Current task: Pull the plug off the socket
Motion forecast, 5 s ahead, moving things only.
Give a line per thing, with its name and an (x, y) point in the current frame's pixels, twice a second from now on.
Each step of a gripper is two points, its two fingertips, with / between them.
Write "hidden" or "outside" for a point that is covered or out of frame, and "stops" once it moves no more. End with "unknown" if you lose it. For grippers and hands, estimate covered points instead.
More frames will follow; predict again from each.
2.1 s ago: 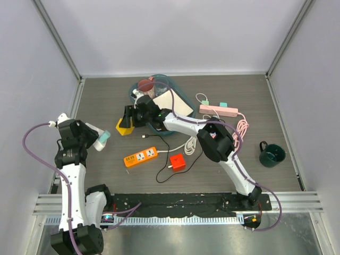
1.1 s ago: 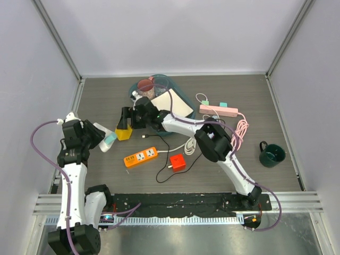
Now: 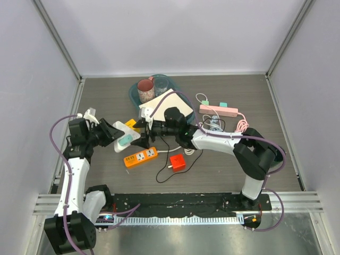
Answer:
white triangular socket: (125, 136) (127, 138) (128, 140) (129, 142) (128, 141) (124, 139) (117, 133) (112, 127) (112, 126) (114, 130) (114, 131)
light teal plug: (125, 140) (128, 143) (130, 144) (132, 145) (133, 144) (135, 144) (139, 149) (145, 163) (148, 175) (145, 172) (145, 172)
robot's left gripper: (120, 135)/(123, 132) (124, 136)/(127, 134) (126, 138)/(130, 135) (128, 139)/(132, 137) (130, 139)/(133, 137) (125, 139)/(128, 136) (107, 128)/(111, 124) (104, 122)/(107, 117) (106, 124)/(109, 119) (102, 133)/(110, 118) (100, 130)/(110, 117)
robot's right gripper: (131, 143)/(133, 127) (130, 148)/(129, 132) (128, 147)/(127, 141) (132, 146)/(132, 140) (134, 147)/(134, 140) (133, 144)/(133, 137) (139, 149)/(139, 143) (145, 161)/(146, 157) (148, 178)/(150, 175) (142, 174)/(148, 167) (140, 161)/(150, 152)

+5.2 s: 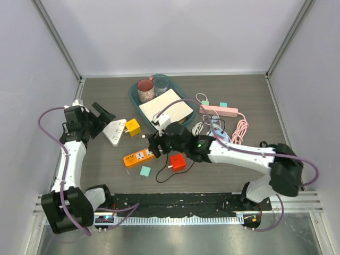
round blue socket: (218, 140) (218, 140) (218, 140) (218, 140) (217, 141) (216, 143) (212, 143) (210, 143) (207, 143) stops
pink square plug: hidden (217, 140) (218, 141) (219, 142) (218, 142) (215, 143) (211, 143) (209, 143) stops
robot's left gripper: (103, 128)/(115, 116) (117, 129)/(128, 120) (118, 129)/(129, 120) (120, 129)/(131, 120) (122, 130)/(133, 121) (125, 130)/(136, 122) (146, 133)/(158, 130) (175, 142)/(187, 142) (188, 140)/(199, 142) (192, 143)/(203, 144) (195, 142)/(205, 143)
robot's right gripper: (150, 147)/(161, 138) (199, 123)/(212, 119) (208, 137)/(218, 133) (210, 141)/(219, 136) (211, 143)/(217, 138) (212, 141)/(214, 139) (209, 139)/(211, 138) stops

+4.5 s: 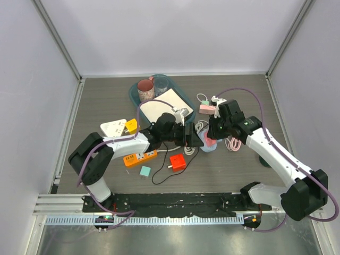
round blue socket: (207, 142) (205, 142) (203, 143) (202, 142) (204, 143) (200, 144) (197, 146) (197, 148) (197, 150) stops
pink square plug: (210, 140) (209, 140) (207, 141) (207, 142) (210, 142) (213, 134) (217, 129) (221, 129) (224, 129) (221, 129) (216, 130)
blue charger with black cable: hidden hidden hidden hidden hidden hidden (207, 146) (207, 148) (206, 150) stops
robot's left gripper: (193, 143)/(204, 144) (195, 143)/(205, 143) (196, 143)/(204, 144) (198, 144)/(201, 144) (199, 143)/(203, 144) (192, 146)/(195, 146) (193, 147)/(197, 147) (193, 150)/(196, 150) (191, 152)/(194, 152) stops
robot's right gripper: (209, 136)/(212, 135) (207, 137)/(210, 136) (206, 137)/(209, 137) (207, 139)/(210, 139) (211, 140)/(214, 140) (215, 136)/(218, 136) (223, 122)/(226, 122) (231, 119)/(234, 121) (228, 125)/(230, 127) (221, 127)/(223, 128) (214, 123)/(224, 129)

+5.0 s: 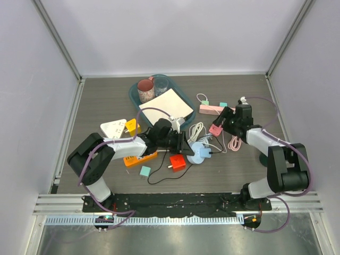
robot's right gripper: (215, 122)/(225, 128) (217, 117)/(228, 122) (213, 139)/(223, 144) (207, 148)/(217, 152) (203, 150)/(213, 154) (201, 149)/(210, 152) (205, 151)/(210, 152) stops

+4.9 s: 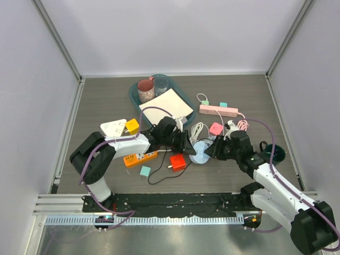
blue charger with black cable: hidden hidden hidden hidden hidden hidden hidden (206, 146) (209, 139) (211, 139) (218, 142)
robot's left gripper: (191, 153)/(194, 152) (191, 152)/(194, 152) (191, 152)/(195, 152) (194, 149)/(198, 149) (192, 152)/(196, 152) (192, 149)/(196, 149) (192, 149)/(196, 149) (184, 150)/(188, 150) (184, 152)/(184, 152) (185, 150)/(192, 151) (172, 135)/(187, 139)
robot's right gripper: (206, 151)/(210, 152) (206, 151)/(210, 152) (207, 150)/(211, 151) (209, 147)/(214, 147) (208, 152)/(212, 152) (208, 149)/(213, 149) (208, 149)/(213, 150) (204, 146)/(208, 146) (206, 139)/(210, 140) (208, 139)/(213, 139) (217, 141)/(222, 142)

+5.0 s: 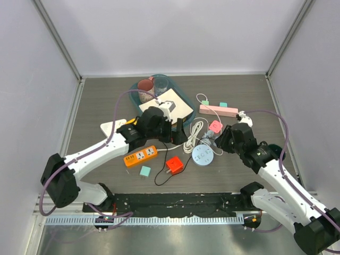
blue charger with black cable: (218, 142) (223, 150) (223, 154) stops
pink power strip: (218, 110) (218, 110) (218, 110) (218, 110) (218, 110) (218, 110) (218, 110) (218, 112) (220, 101) (220, 100) (216, 107)
green charger with white cable: (205, 103) (205, 103) (205, 103) (205, 103) (205, 103) (205, 103) (205, 103) (204, 106) (205, 99) (204, 104) (201, 116)
darker teal cube plug: (223, 105) (223, 105) (223, 105) (223, 105) (223, 105) (223, 105) (223, 105) (222, 104) (223, 91) (219, 90) (214, 97)
robot's left gripper: (171, 135)/(187, 138) (143, 127)/(162, 134) (136, 130)/(155, 137) (135, 130)/(154, 137) (134, 130)/(153, 136) (134, 130)/(153, 136) (133, 129)/(152, 136) (133, 129)/(152, 135) (135, 129)/(154, 135) (158, 108)/(176, 115) (193, 90)/(209, 96)
robot's right gripper: (217, 141)/(222, 142) (221, 147)/(226, 150) (220, 136)/(232, 143) (216, 110)/(228, 113) (231, 101)/(237, 109) (234, 104)/(237, 114) (231, 111)/(233, 119) (233, 111)/(234, 115) (235, 92)/(236, 97) (230, 87)/(233, 90) (221, 92)/(224, 94)

